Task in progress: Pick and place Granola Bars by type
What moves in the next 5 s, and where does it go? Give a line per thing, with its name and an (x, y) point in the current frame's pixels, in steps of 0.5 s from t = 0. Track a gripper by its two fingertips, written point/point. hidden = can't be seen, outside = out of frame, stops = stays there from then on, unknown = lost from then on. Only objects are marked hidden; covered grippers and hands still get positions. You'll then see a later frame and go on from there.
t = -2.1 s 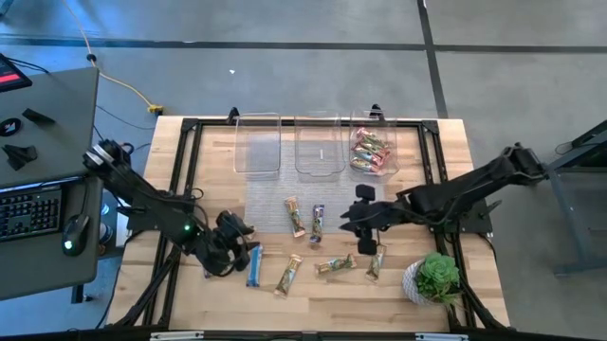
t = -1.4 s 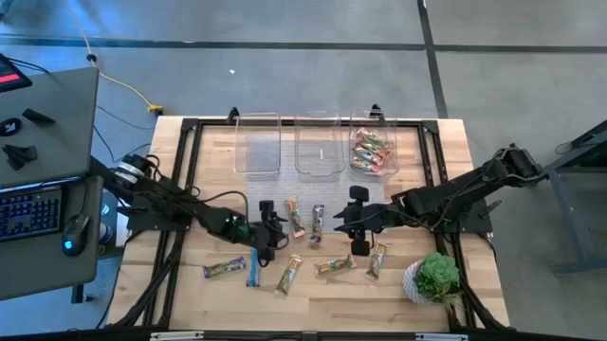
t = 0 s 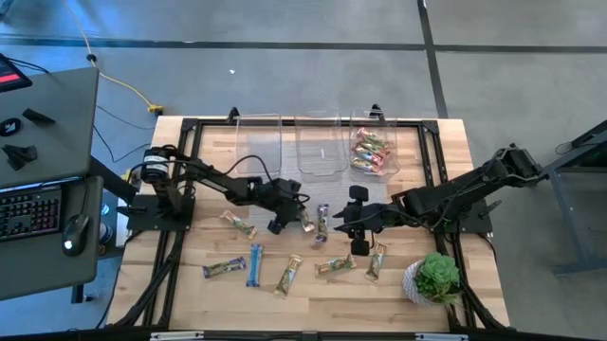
green and gold granola bar: (303, 214) (305, 209) (321, 202) (321, 154) (316, 140) (317, 144) stops
robot's left gripper: (305, 209)/(300, 220) (305, 207)/(304, 212) (320, 198)/(319, 201) (312, 140)/(313, 143) (317, 131)/(318, 134) (312, 128)/(316, 136) (280, 129)/(284, 137) (245, 170)/(247, 179) (230, 217)/(229, 225) (240, 219)/(240, 228) (243, 223)/(243, 231)

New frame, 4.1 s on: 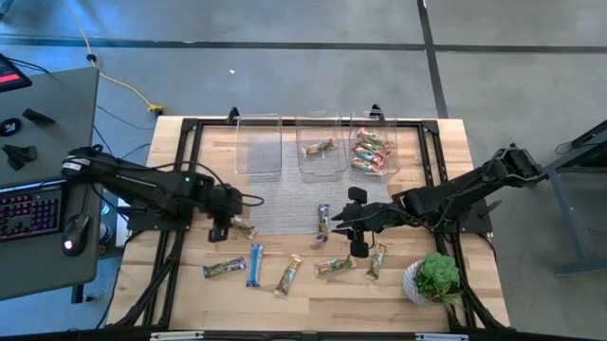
green and gold granola bar: (238, 224) (238, 224) (243, 225) (255, 228) (260, 230) (261, 229) (276, 210) (300, 168) (324, 126) (319, 131) (317, 134)
robot's left gripper: (234, 218)/(234, 227) (240, 221)/(239, 229) (244, 223)/(244, 231) (262, 223)/(263, 231) (258, 227)/(257, 235) (258, 227)/(257, 234) (280, 219)/(280, 224) (316, 147)/(317, 153) (325, 123)/(327, 127) (318, 128)/(320, 132) (318, 133)/(320, 137)

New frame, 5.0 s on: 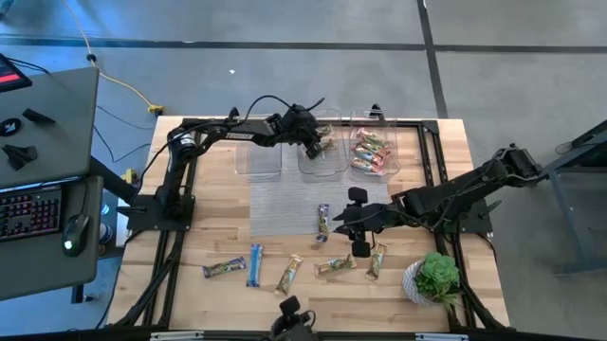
green and gold granola bar: (336, 265) (336, 265) (336, 265) (335, 266) (335, 266) (333, 262) (331, 257) (329, 252) (324, 212) (320, 172) (317, 159)
robot's left gripper: (318, 133)/(320, 137) (315, 128)/(321, 134) (315, 116)/(319, 124) (310, 145)/(313, 156) (313, 162)/(314, 174) (312, 161)/(313, 172) (283, 181)/(282, 193) (240, 206)/(244, 218) (232, 225)/(234, 239) stops
robot's right gripper: (334, 231)/(333, 221) (334, 231)/(333, 221) (358, 270)/(353, 261) (334, 279)/(331, 270) (329, 274)/(326, 261) (331, 272)/(328, 258) (329, 272)/(327, 259) (321, 255)/(321, 250) (316, 156)/(318, 150) (313, 158)/(315, 153) (304, 156)/(307, 147)

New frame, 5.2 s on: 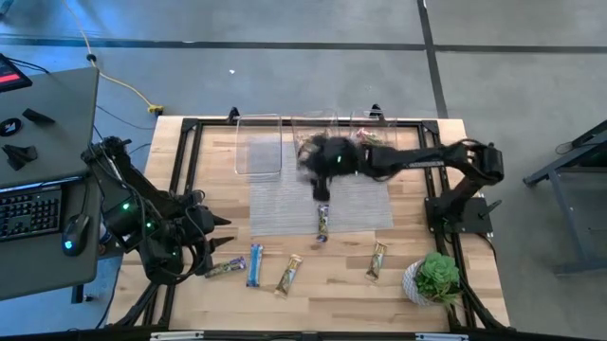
green and gold granola bar: (288, 276) (288, 276) (288, 276) (288, 275) (288, 275) (295, 253) (312, 155) (317, 164) (319, 171) stops
robot's left gripper: (232, 223)/(234, 237) (231, 223)/(234, 237) (230, 227)/(233, 241) (230, 228)/(232, 242) (231, 231)/(234, 245) (232, 231)/(234, 245) (233, 229)/(235, 242) (233, 229)/(235, 242) (233, 229)/(235, 243) (233, 230)/(235, 244) (234, 235)/(236, 249)
robot's right gripper: (296, 180)/(296, 170) (292, 271)/(286, 263) (286, 286)/(279, 278) (290, 286)/(281, 276) (296, 280)/(289, 272) (292, 257)/(289, 253) (316, 163)/(316, 158) (316, 161)/(316, 156) (310, 164)/(312, 156) (317, 224)/(312, 216) (367, 256)/(362, 249)

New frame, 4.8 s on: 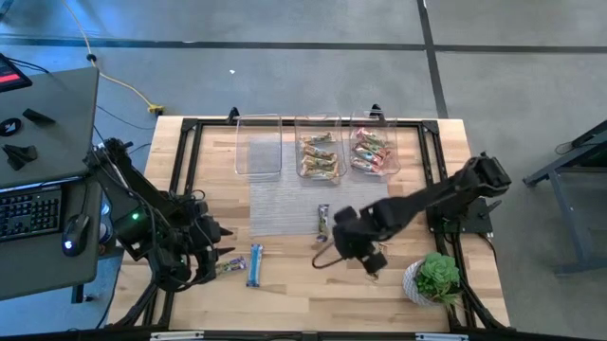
green granola bar with blue back: (377, 261) hidden hidden hidden hidden hidden hidden (365, 252) stops
robot's right gripper: (352, 252)/(347, 245) (380, 264)/(373, 255) (379, 268)/(370, 258) (355, 265)/(348, 256) (352, 255)/(349, 246) (352, 254)/(355, 242) (354, 257)/(359, 247) (363, 256)/(372, 249) (361, 248)/(370, 242) (358, 239)/(367, 233) (351, 235)/(360, 230)

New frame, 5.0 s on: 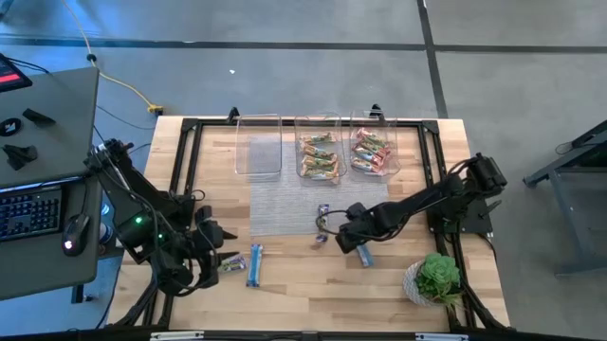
green granola bar with blue back: (361, 250) (354, 252) (345, 245) (329, 199) (319, 151) (319, 130) stops
robot's right gripper: (351, 235)/(360, 230) (348, 237)/(355, 231) (334, 240)/(336, 238) (328, 229)/(328, 229) (319, 136)/(320, 136) (323, 132)/(323, 132) (306, 150)/(308, 146) (311, 208)/(309, 194) (318, 233)/(314, 220) (314, 233)/(308, 221) (320, 228)/(315, 216)

